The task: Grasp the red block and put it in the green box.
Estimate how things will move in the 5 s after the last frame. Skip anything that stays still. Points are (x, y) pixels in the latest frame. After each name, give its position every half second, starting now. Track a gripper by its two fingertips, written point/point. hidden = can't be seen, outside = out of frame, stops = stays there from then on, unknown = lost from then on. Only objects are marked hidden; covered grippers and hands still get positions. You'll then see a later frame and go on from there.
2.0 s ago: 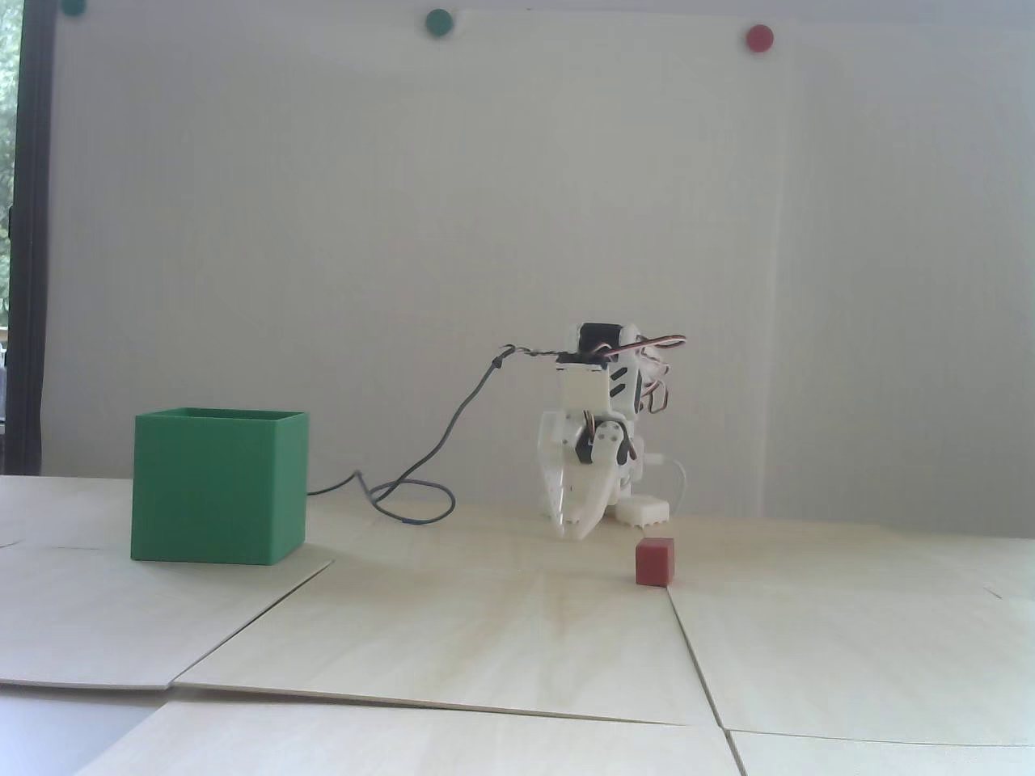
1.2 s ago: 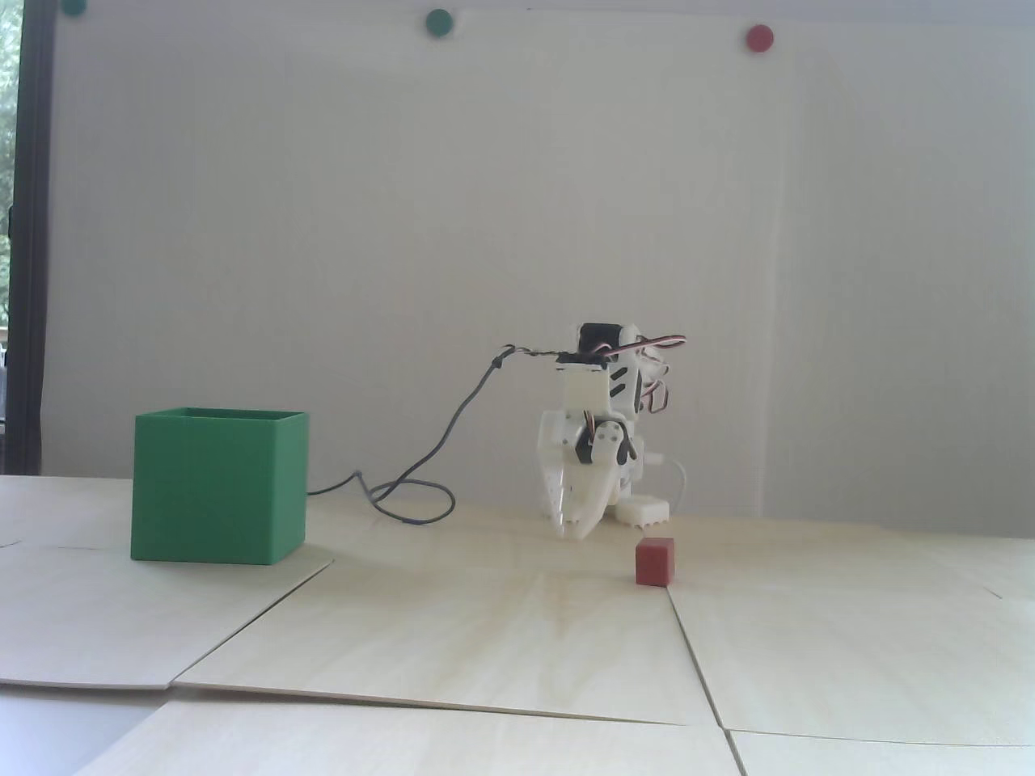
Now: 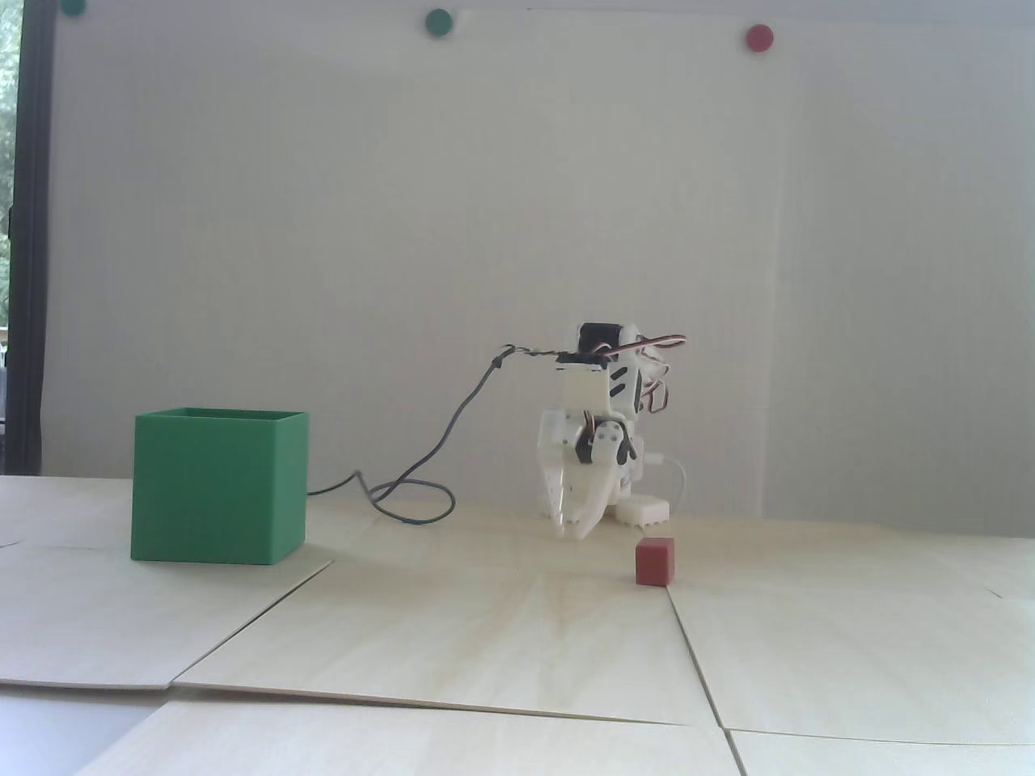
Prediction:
gripper: (572, 532)/(572, 532) (572, 532)/(572, 532) (572, 532)/(572, 532) (573, 533)/(574, 533) (582, 489)/(582, 489) (590, 427)/(600, 427) (585, 474)/(605, 475) (613, 492)/(644, 493) (612, 516)/(642, 517) (610, 542)/(640, 544) (613, 548)/(644, 550)

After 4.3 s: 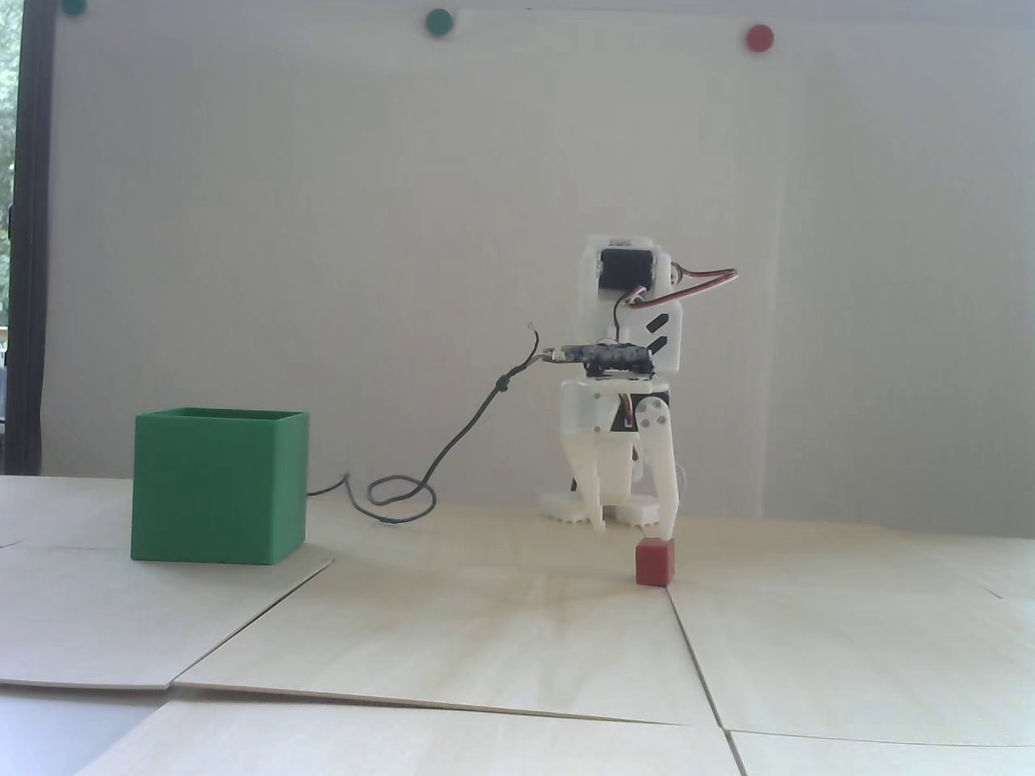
gripper: (611, 534)/(641, 536) (613, 548)/(644, 550) (609, 572)/(640, 575) (609, 576)/(640, 579) (609, 567)/(640, 570) (609, 548)/(639, 551) (602, 546)/(622, 549) (580, 541)/(602, 545) (580, 540)/(600, 544) (581, 540)/(599, 545) (581, 523)/(599, 525)

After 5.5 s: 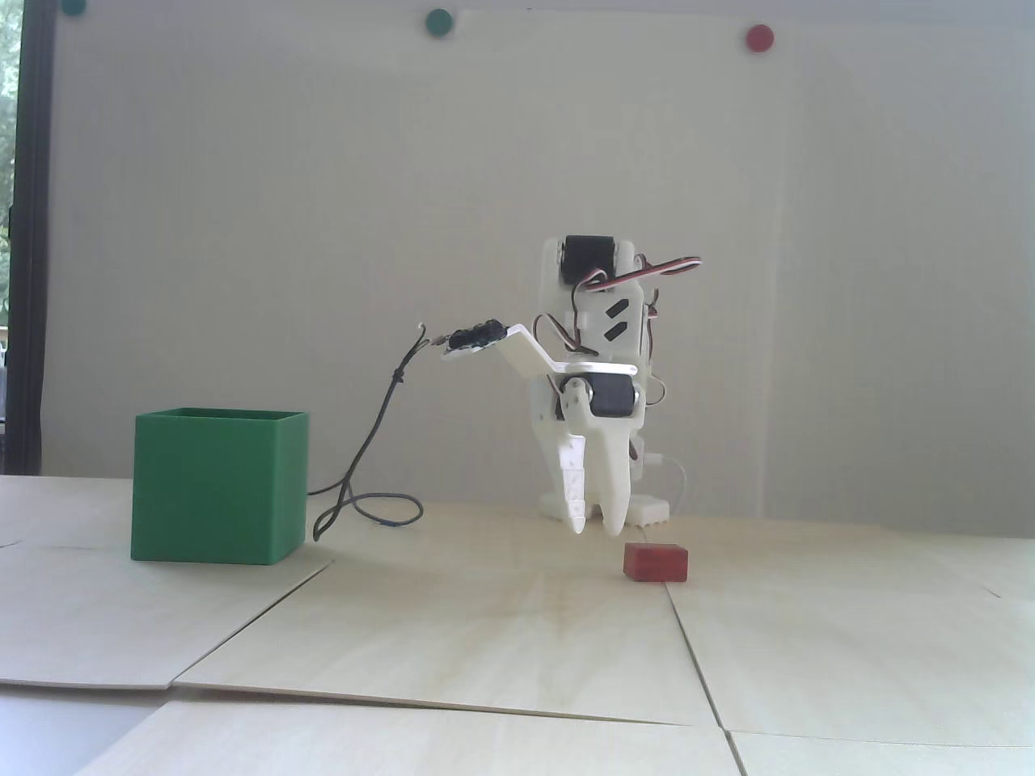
gripper: (577, 528)/(595, 529) (595, 533)/(614, 533) (599, 544)/(618, 546) (612, 527)/(632, 528) (581, 528)/(599, 529) (563, 527)/(574, 527) (561, 527)/(573, 525) (547, 539)/(558, 537) (616, 545)/(632, 545) (625, 545)/(640, 546) (635, 546)/(649, 546)

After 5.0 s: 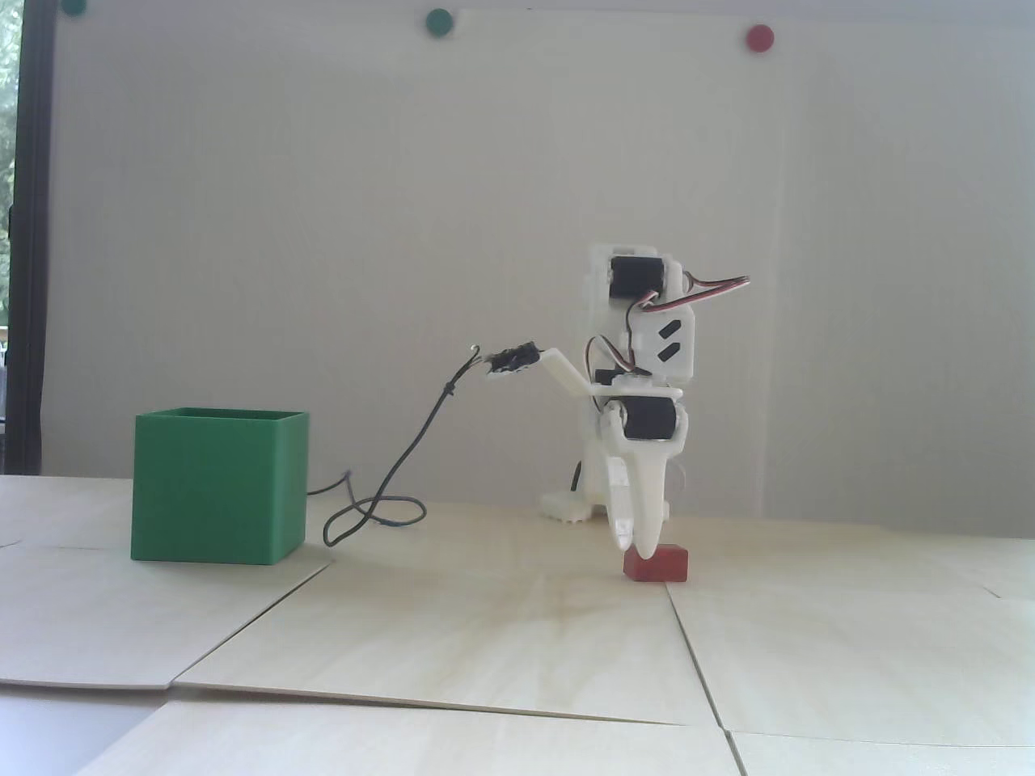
gripper: (635, 546)/(649, 546) (632, 531)/(645, 532) (633, 527)/(646, 528) (631, 513)/(645, 513) (629, 536)/(642, 538) (629, 536)/(642, 538) (619, 535)/(630, 537) (620, 502)/(631, 501) (619, 526)/(629, 527) (623, 533)/(634, 534) (647, 537)/(660, 540)

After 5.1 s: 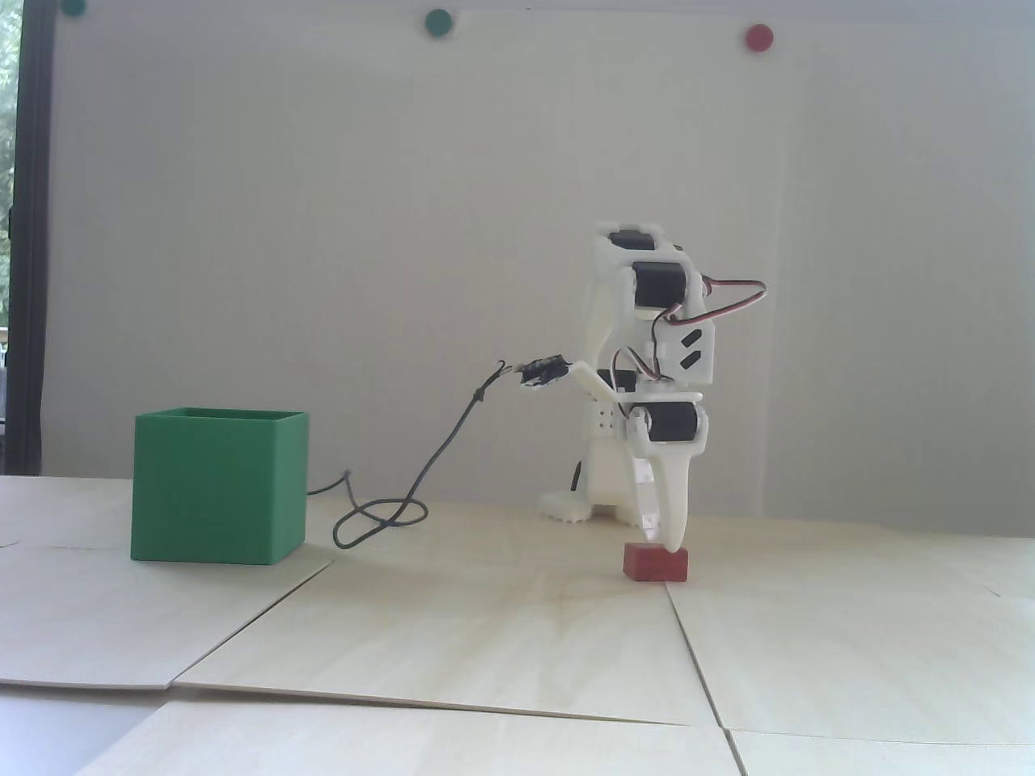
gripper: (651, 538)/(664, 540) (669, 546)/(684, 550) (669, 546)/(684, 550) (668, 530)/(685, 533) (637, 531)/(651, 533) (644, 531)/(661, 533) (644, 533)/(662, 536) (643, 533)/(662, 536) (641, 571)/(660, 577) (641, 571)/(654, 575) (640, 568)/(640, 568)

